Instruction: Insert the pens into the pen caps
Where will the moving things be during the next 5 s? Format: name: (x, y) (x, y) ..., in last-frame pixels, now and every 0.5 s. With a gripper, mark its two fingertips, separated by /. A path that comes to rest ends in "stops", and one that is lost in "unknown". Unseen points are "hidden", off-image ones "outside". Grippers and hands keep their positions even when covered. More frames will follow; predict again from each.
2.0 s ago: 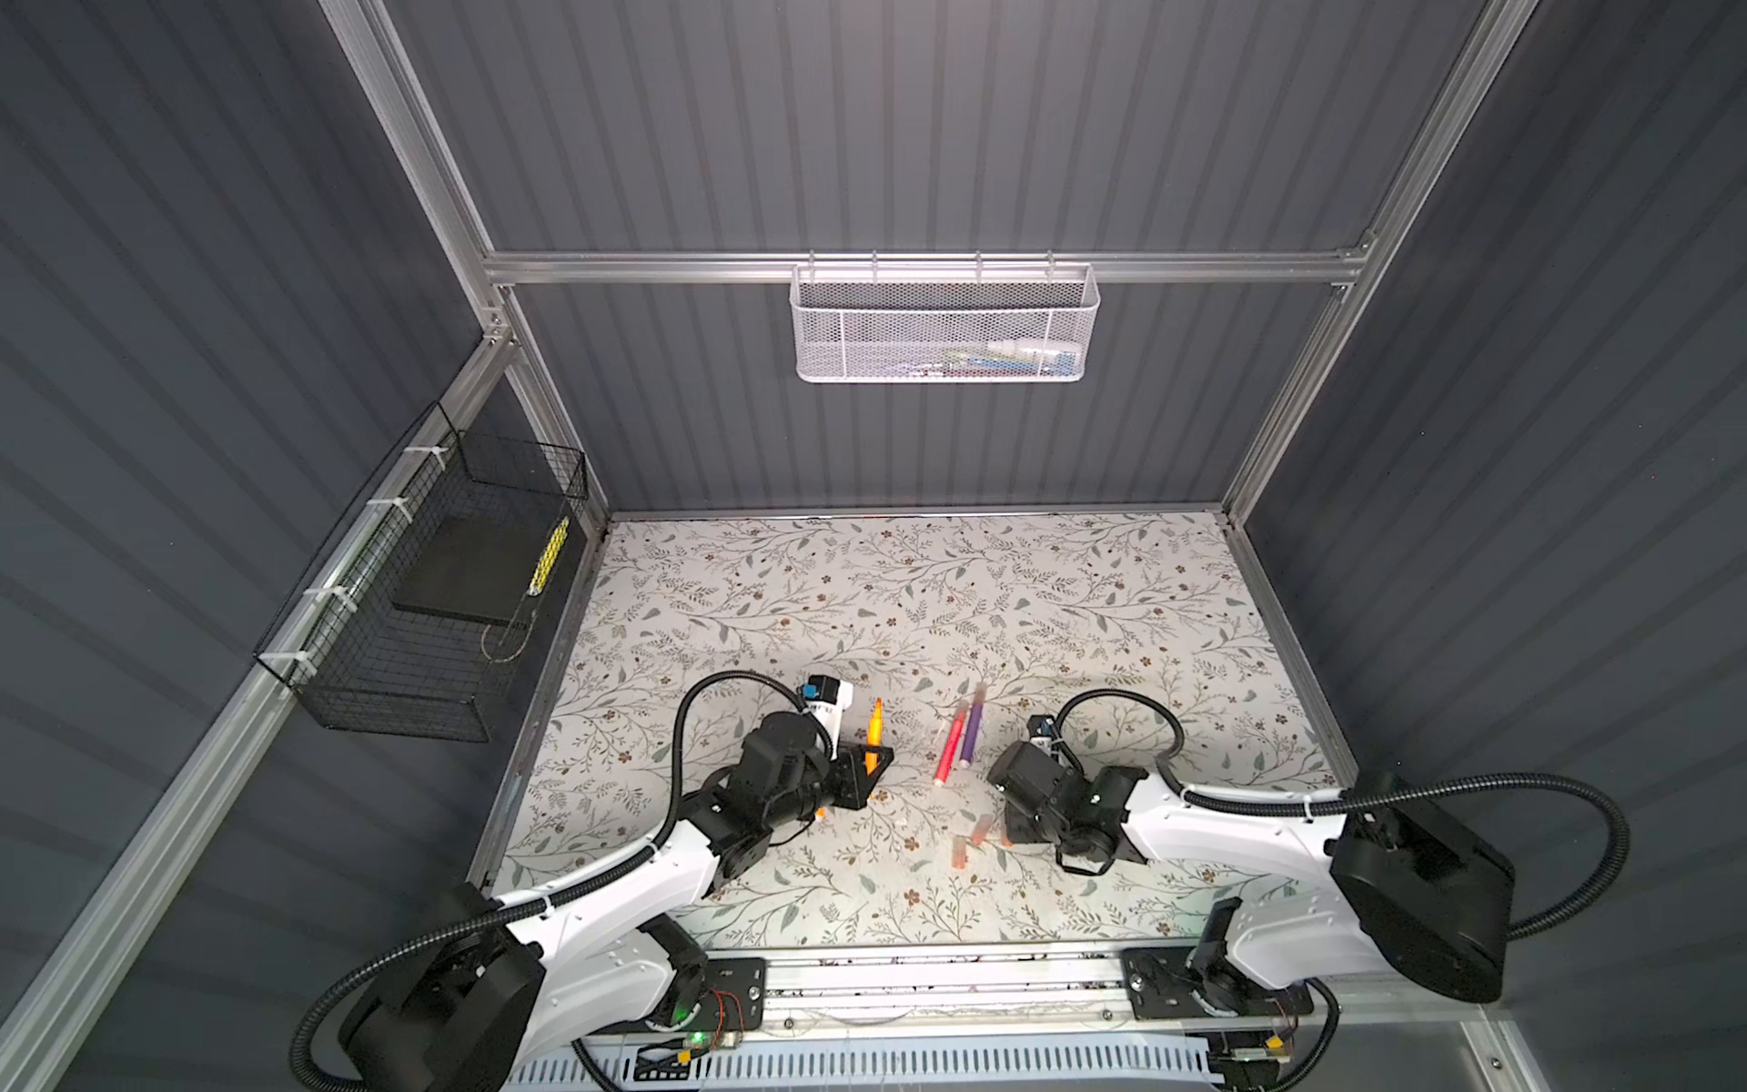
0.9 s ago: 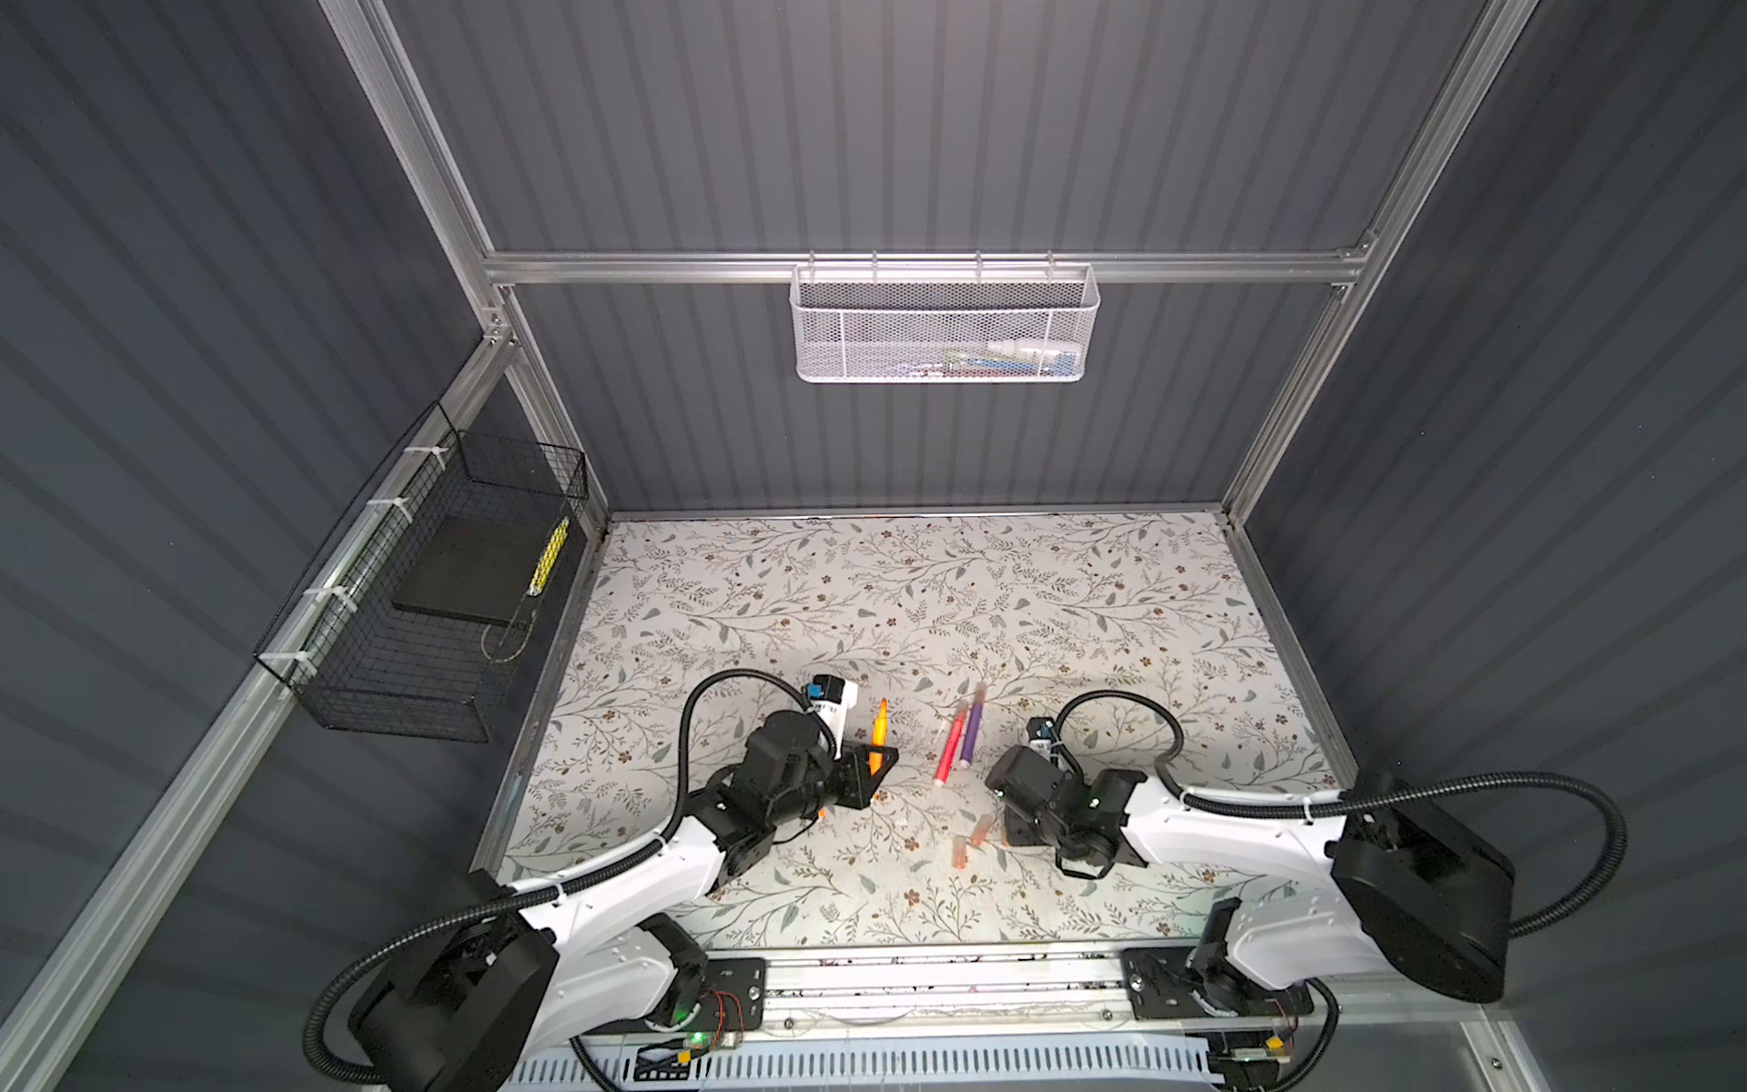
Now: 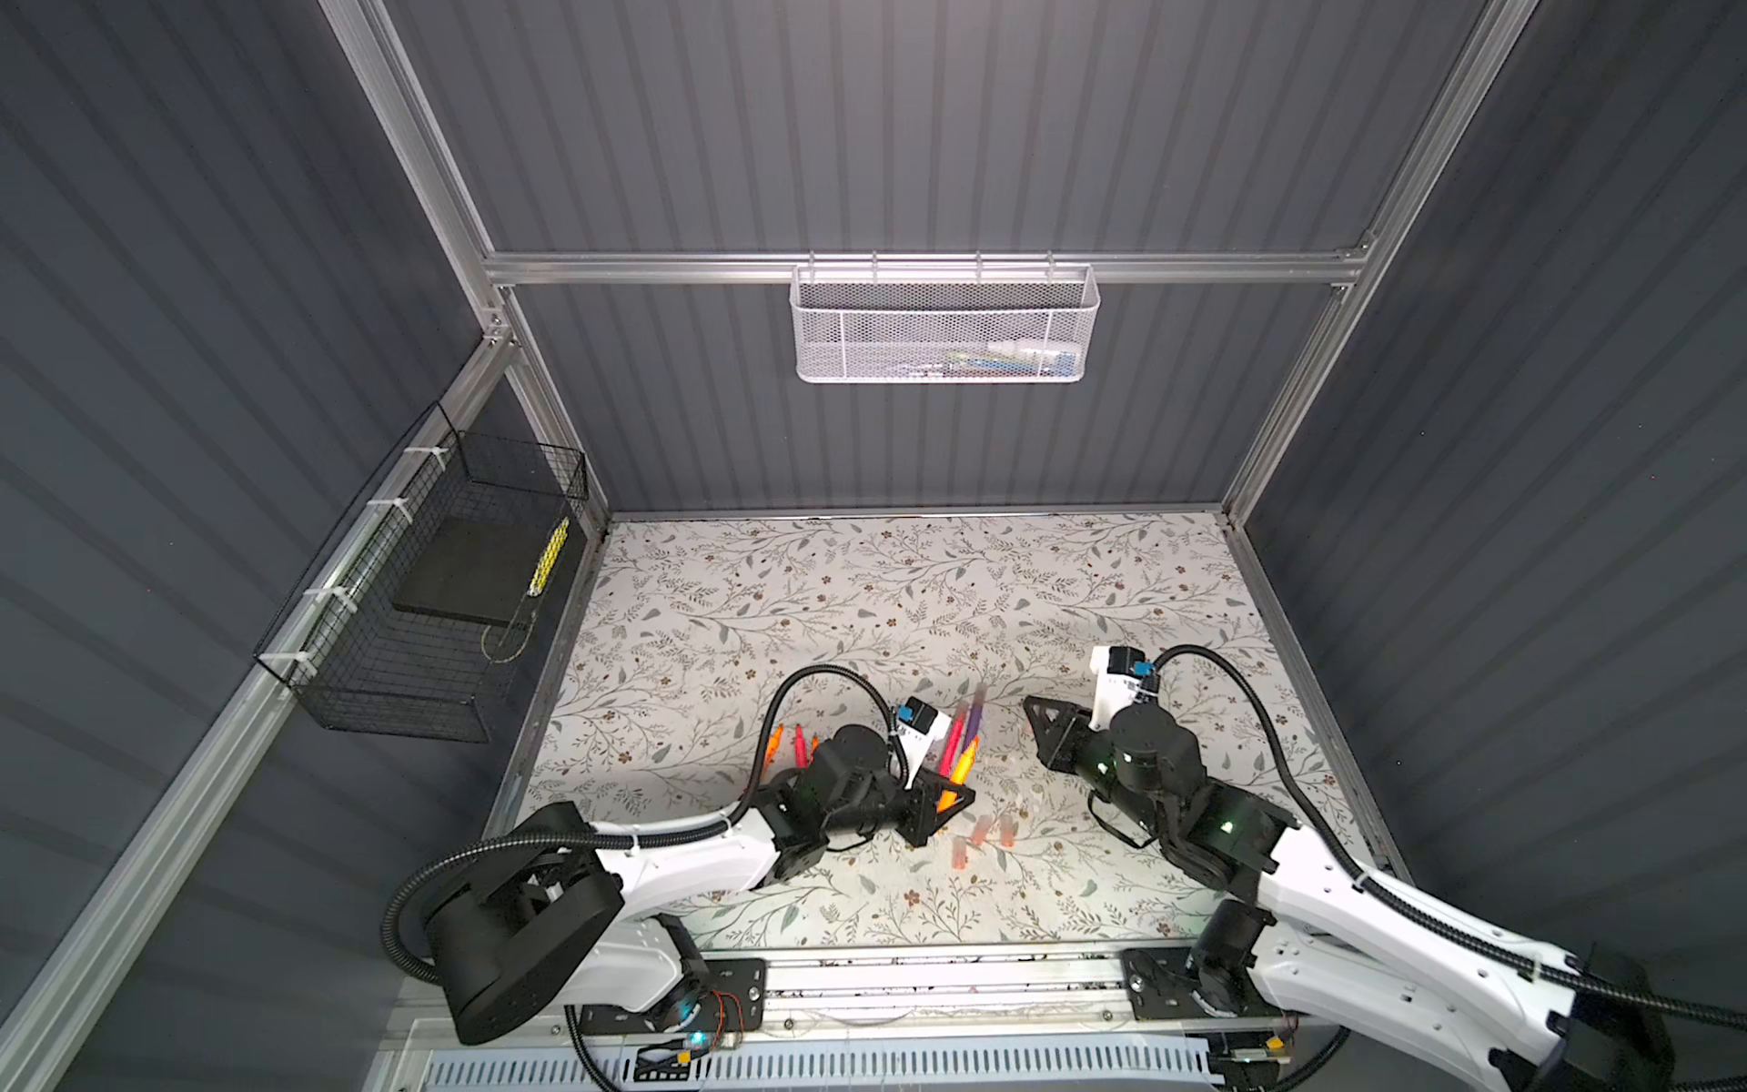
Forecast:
robot's right gripper: (1028, 699)/(1034, 700) (981, 686)/(987, 687) (980, 693)/(985, 694) (983, 692)/(987, 693) (969, 702)/(974, 703) (953, 716)/(957, 717) (944, 728)/(948, 727) (937, 729)/(941, 729) (928, 743)/(956, 737) (960, 705)/(990, 706) (931, 698)/(959, 699)

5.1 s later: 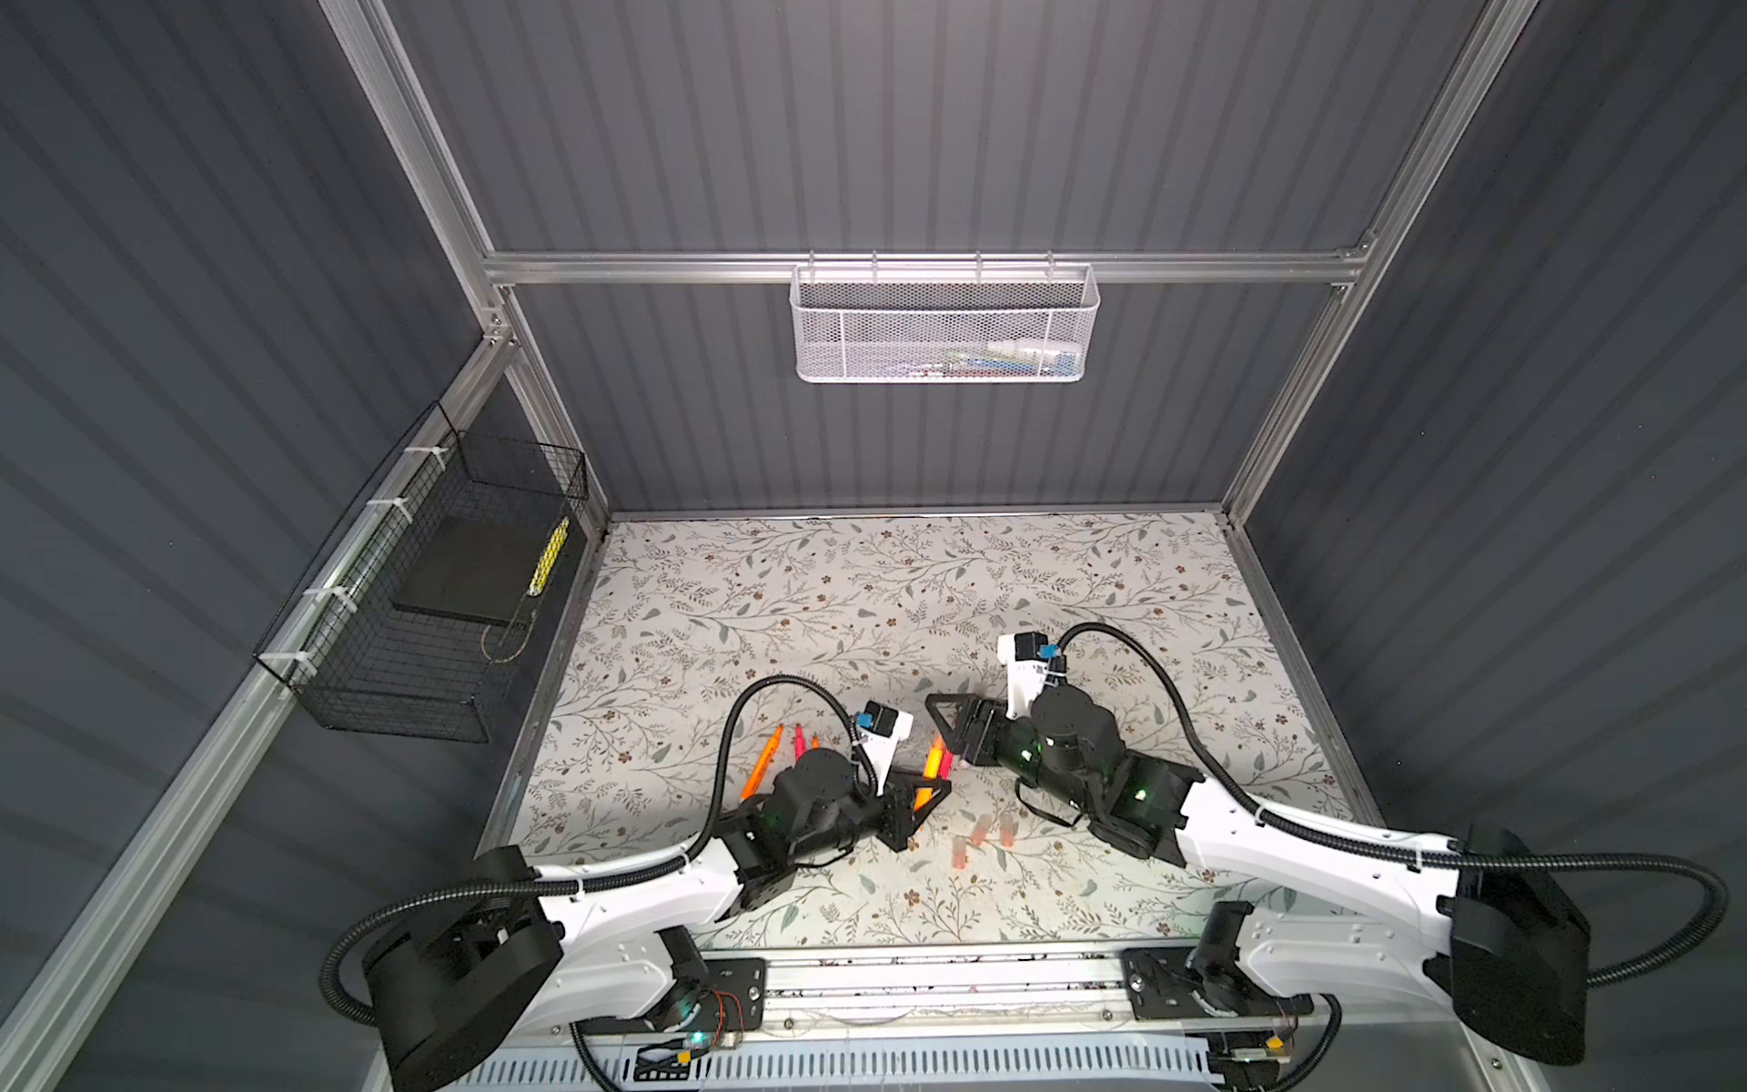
orange highlighter pen: (928, 775) (928, 770) (930, 755) (931, 740) (915, 736) (909, 734) (871, 721) (887, 756) (910, 756) (933, 756) (942, 756)
translucent pink pen cap: (939, 732) (940, 727) (942, 714) (944, 702) (931, 696) (923, 696) (873, 688) (890, 715) (913, 716) (935, 718) (944, 718)
robot's left gripper: (943, 783)/(949, 787) (943, 783)/(949, 787) (942, 780)/(949, 784) (934, 738)/(943, 743) (929, 738)/(935, 743) (917, 739)/(923, 743) (879, 732)/(887, 732) (893, 756)/(901, 756) (913, 754)/(922, 754) (900, 749)/(926, 750) (819, 722)/(856, 720)
robot's right gripper: (929, 699)/(956, 700) (927, 705)/(944, 706) (928, 705)/(933, 706) (937, 678)/(943, 679) (922, 677)/(927, 676) (915, 682)/(926, 683) (995, 699)/(1029, 707) (1108, 654)/(1150, 674) (1137, 670)/(1182, 693) stops

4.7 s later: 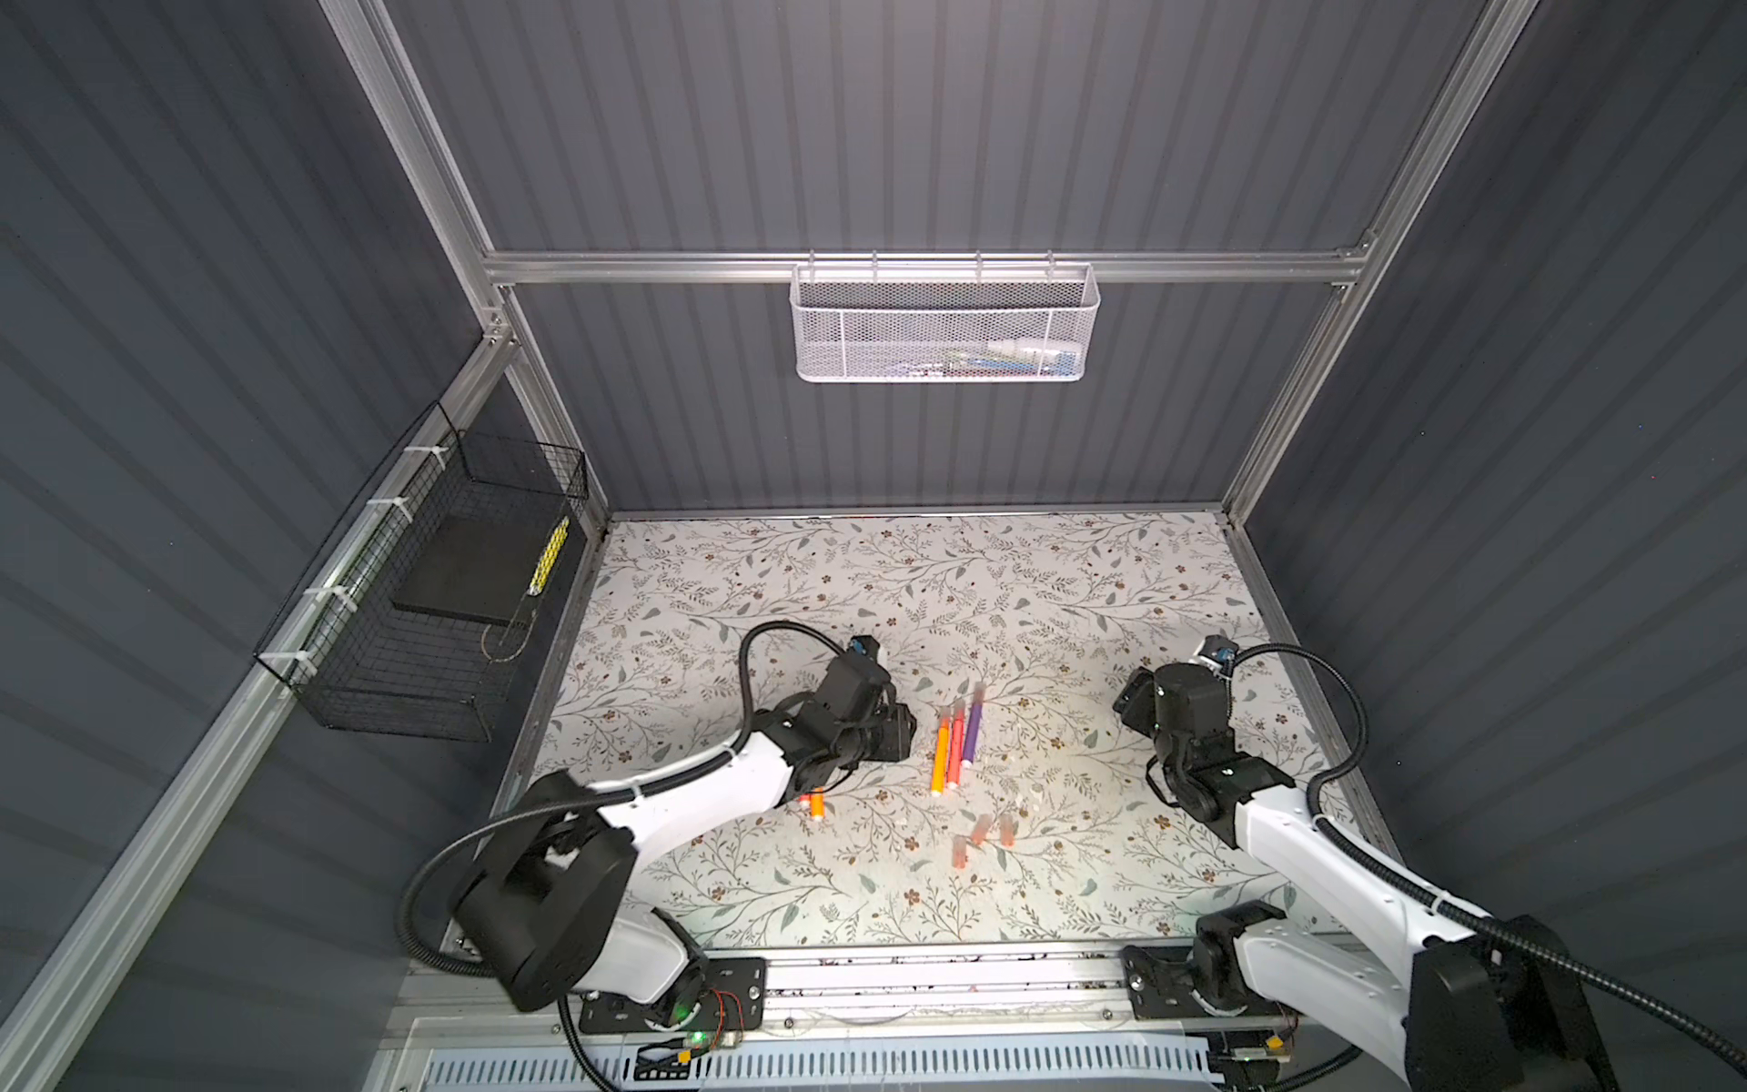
orange highlighter pen: (816, 778) (816, 778) (816, 778) (816, 778) (816, 778) (822, 775) (828, 771) (857, 749) (881, 745) (907, 754) (921, 760)
robot's left gripper: (882, 725)/(914, 726) (793, 739)/(829, 736) (798, 757)/(822, 754) (814, 757)/(829, 756) (812, 764)/(827, 763) (807, 784)/(826, 783) (823, 775)/(832, 774) (855, 749)/(863, 749) (872, 749)/(880, 750) (909, 760)/(916, 762) (922, 759)/(928, 761)
robot's right gripper: (1136, 670)/(1182, 693) (1136, 669)/(1182, 692) (1137, 666)/(1184, 690) (1137, 665)/(1185, 690) (1137, 666)/(1184, 690) (1139, 667)/(1187, 692) (1137, 668)/(1186, 693) (1136, 671)/(1183, 695) (1053, 677)/(1091, 691) (951, 712)/(978, 716) (936, 719)/(960, 725)

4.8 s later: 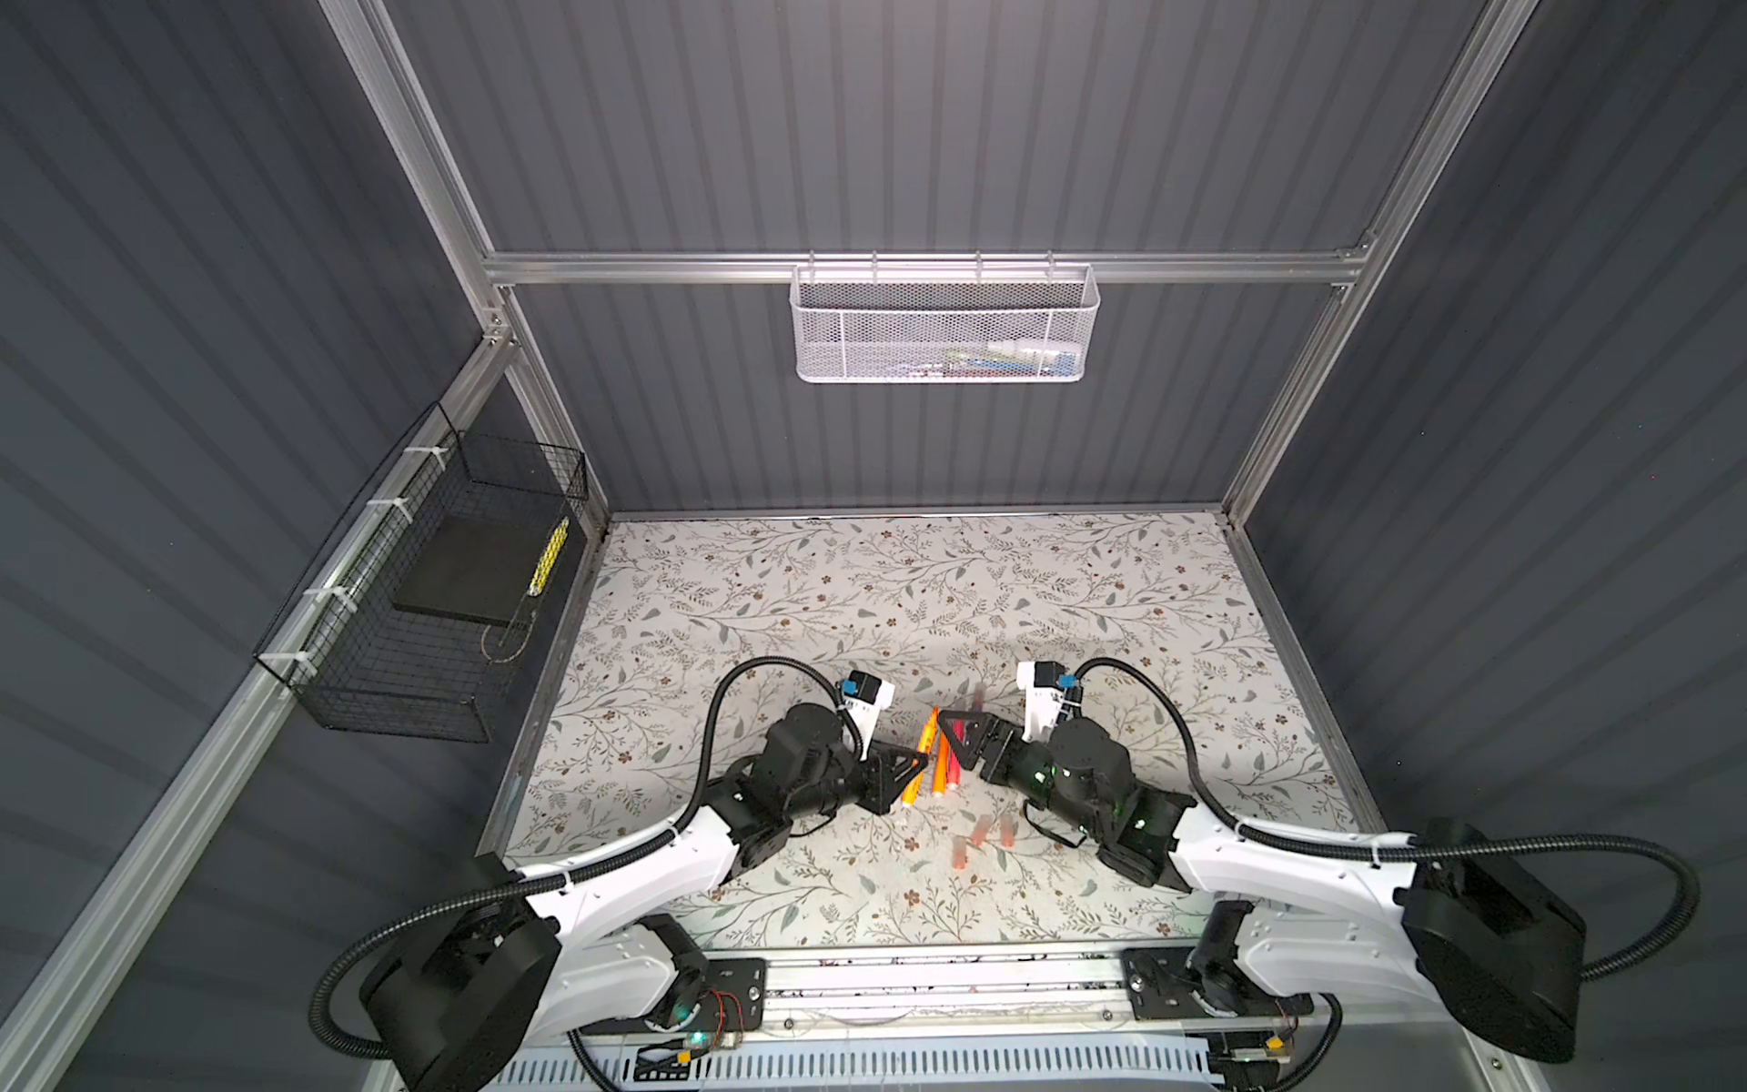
orange highlighter pen: (920, 759) (923, 760) (925, 762) (925, 762) (920, 759) (918, 757) (910, 751) (855, 730) stops
robot's left gripper: (919, 758)/(926, 761) (924, 759)/(930, 762) (924, 760)/(930, 762) (920, 760)/(932, 764) (919, 761)/(933, 767) (923, 761)/(932, 765) (917, 761)/(924, 763) (857, 740)/(865, 740) stops
robot's right gripper: (941, 714)/(966, 721) (925, 717)/(947, 723) (913, 722)/(918, 723) (911, 723)/(916, 724) (908, 724)/(912, 725) (908, 720)/(912, 721) (906, 716)/(920, 720) (965, 732)/(993, 737) (1003, 788)/(1034, 790) (997, 805)/(1023, 804) (988, 812)/(1012, 809)

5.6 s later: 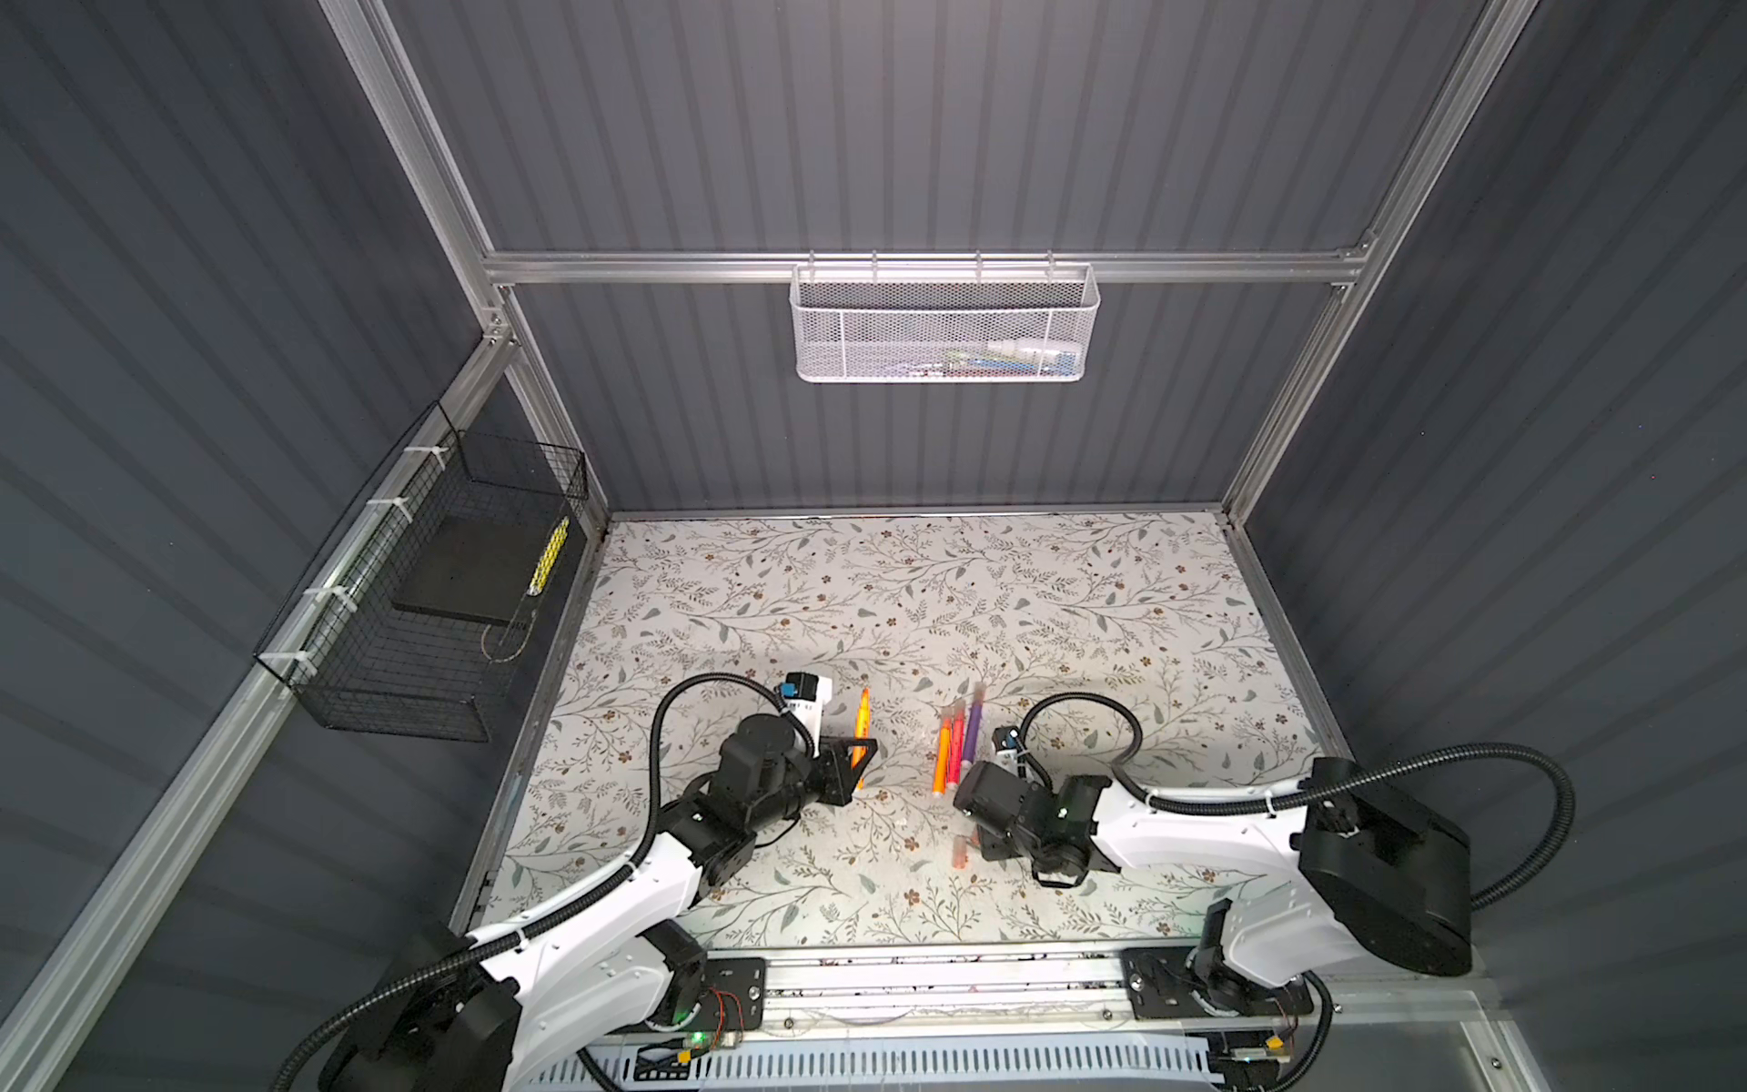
orange highlighter pen: (863, 732) (866, 737) (881, 746) (912, 768) (925, 773) stops
robot's left gripper: (867, 745)/(875, 746) (869, 746)/(876, 747) (887, 750)/(894, 751) (921, 783)/(927, 786) (932, 783)/(938, 787) stops
robot's right gripper: (988, 817)/(1004, 815) (1003, 814)/(1012, 813) (1025, 742)/(1032, 742) (1000, 716)/(1005, 716) (973, 713)/(977, 713) (958, 713)/(963, 713) (969, 699)/(974, 700) (957, 694)/(962, 695) (953, 682)/(957, 683) (949, 695)/(952, 696) (946, 706)/(950, 707)

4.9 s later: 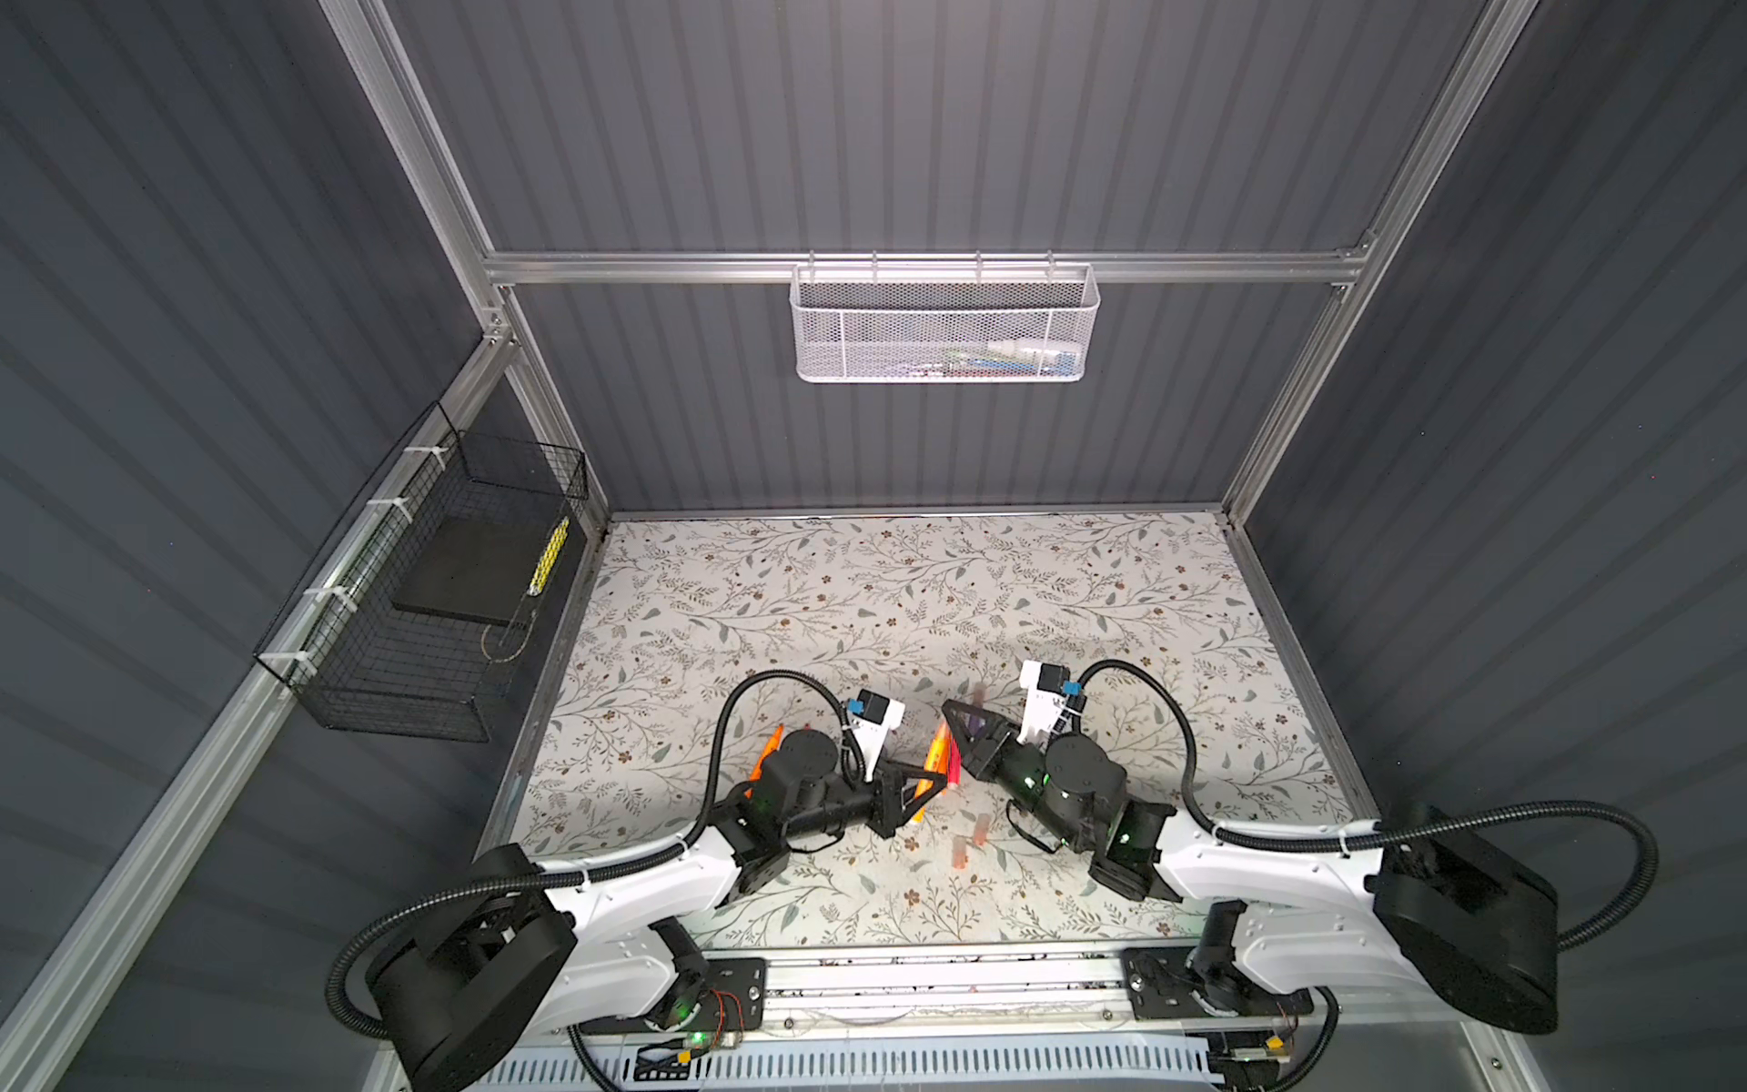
orange highlighter pen: (931, 770) (941, 775) (944, 764) (943, 762) (941, 762) (939, 764) (937, 759) (923, 756) (909, 753) (907, 749) (892, 740)
translucent pink pen cap: hidden (961, 713) (961, 708) (959, 705) (958, 706) (958, 709) (960, 707) (950, 706) (933, 701) (929, 697) (902, 696)
robot's left gripper: (937, 775)/(943, 779) (950, 781)/(955, 785) (956, 766)/(960, 770) (953, 763)/(958, 768) (951, 768)/(956, 772) (951, 768)/(956, 773) (943, 755)/(950, 760) (933, 753)/(938, 758) (913, 748)/(919, 752) (914, 754)/(920, 758) (875, 734)/(883, 734)
robot's right gripper: (945, 705)/(948, 706) (961, 713)/(964, 713) (953, 724)/(966, 720) (967, 710)/(987, 702) (937, 692)/(952, 689) (936, 692)/(940, 691) (940, 690)/(945, 689) (932, 690)/(936, 689) (910, 687)/(915, 686) (916, 693)/(922, 693) (976, 702)/(1009, 703)

